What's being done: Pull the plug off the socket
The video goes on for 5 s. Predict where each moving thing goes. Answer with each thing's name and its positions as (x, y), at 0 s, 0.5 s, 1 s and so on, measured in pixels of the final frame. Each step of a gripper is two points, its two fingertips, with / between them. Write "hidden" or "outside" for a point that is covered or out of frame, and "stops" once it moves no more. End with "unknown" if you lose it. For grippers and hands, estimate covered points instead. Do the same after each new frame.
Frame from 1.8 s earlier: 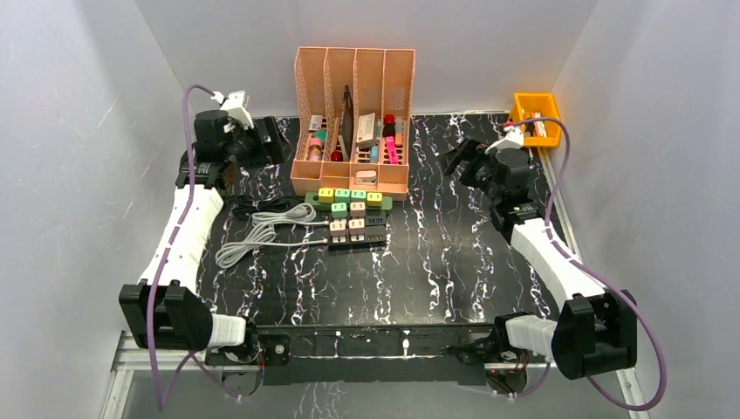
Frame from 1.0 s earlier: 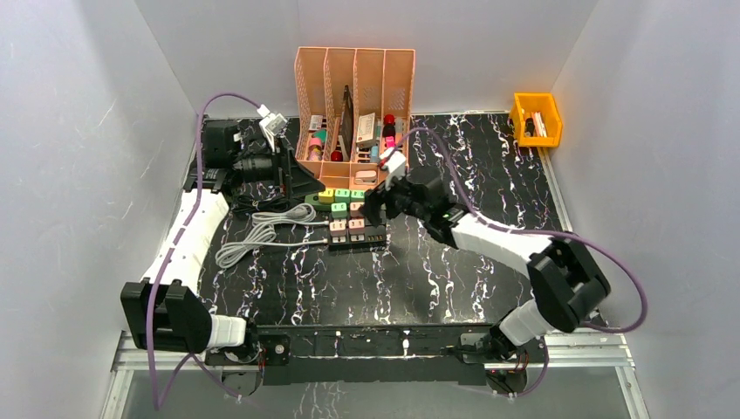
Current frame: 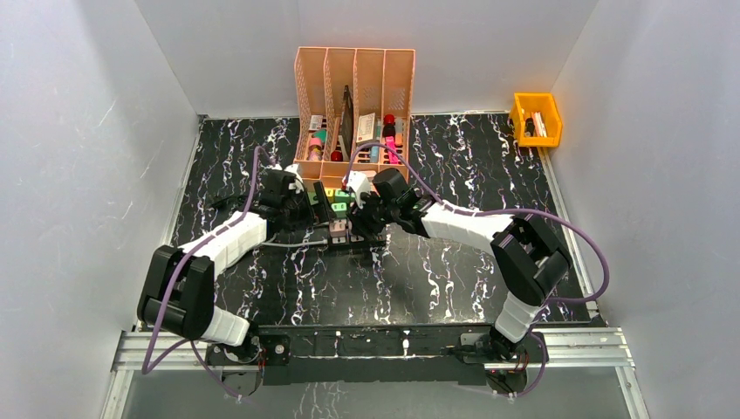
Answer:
pink plug: (356, 226) (355, 227) (354, 228) (353, 227) (353, 230) (353, 232) (356, 228) (362, 220) (362, 210) (384, 212) (406, 215)
robot's left gripper: (308, 224)/(336, 216) (313, 230)/(340, 220) (311, 230)/(338, 221) (312, 226)/(337, 241) (330, 229)/(343, 254) (340, 239)/(348, 255) (344, 235)/(349, 247) (346, 225)/(353, 237) (350, 226)/(357, 238) (342, 235)/(350, 247) (338, 245)/(345, 257)
robot's right gripper: (351, 232)/(359, 219) (352, 235)/(361, 217) (354, 236)/(360, 223) (356, 236)/(359, 229) (356, 243)/(358, 236) (355, 241)/(356, 233) (358, 234)/(361, 225) (361, 223)/(365, 214) (367, 221)/(370, 213) (368, 201)/(372, 193) (397, 182)/(402, 178)

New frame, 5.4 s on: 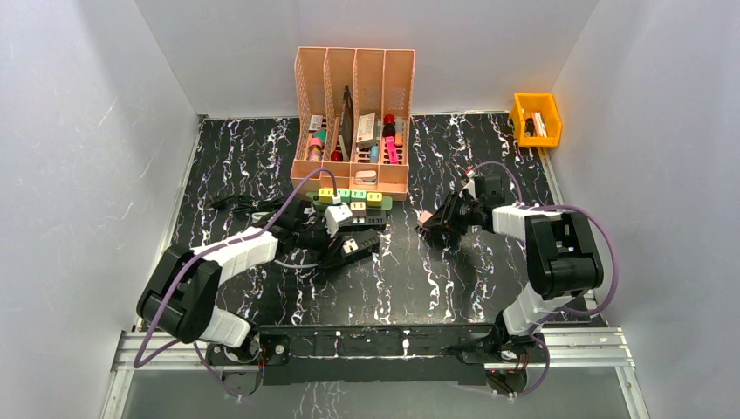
pink plug: (334, 242) (333, 245) (333, 245) (332, 246) (332, 247) (332, 247) (331, 247) (331, 244) (337, 234) (341, 223) (338, 222)
robot's left gripper: (337, 248)/(343, 260) (337, 241)/(346, 258) (325, 228)/(341, 256) (322, 243)/(338, 269) (321, 251)/(337, 274) (321, 257)/(337, 279) (321, 257)/(337, 280) (319, 251)/(335, 274) (323, 252)/(337, 273) (330, 257)/(331, 259) (323, 254)/(325, 256)
robot's right gripper: (425, 224)/(431, 228) (411, 200)/(434, 201) (366, 193)/(385, 179) (330, 216)/(342, 192) (344, 250)/(351, 225) (338, 255)/(340, 227) (329, 256)/(329, 234) (332, 251)/(330, 244) (333, 235)/(331, 227) (329, 225)/(329, 216) (331, 225)/(332, 217)

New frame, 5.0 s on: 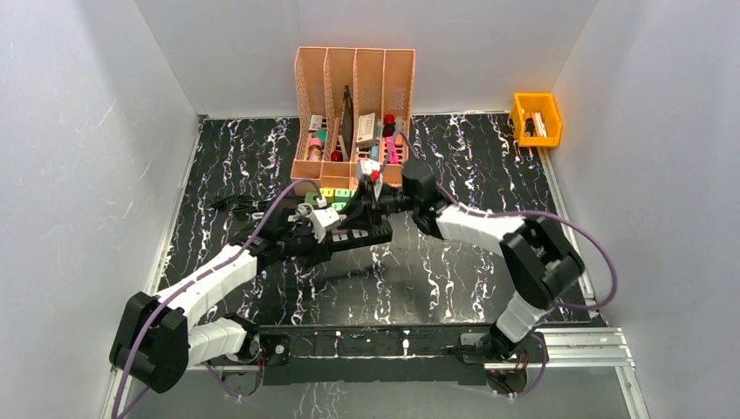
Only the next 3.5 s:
black power strip: (360, 237) (353, 236) (348, 232) (350, 229) stops
pink plug: (339, 221) (333, 222) (330, 216) (335, 210) (333, 202) stops
robot's left gripper: (328, 255)/(329, 257) (324, 250)/(326, 252) (325, 244)/(326, 245) (324, 238)/(325, 239) (321, 237)/(323, 238) (325, 241)/(326, 243) stops
robot's right gripper: (337, 223)/(337, 216) (334, 220)/(334, 212) (341, 213)/(342, 205) (364, 204)/(365, 199) (367, 203)/(376, 185) (352, 213)/(349, 194) (339, 221)/(329, 201) (332, 214)/(329, 208)

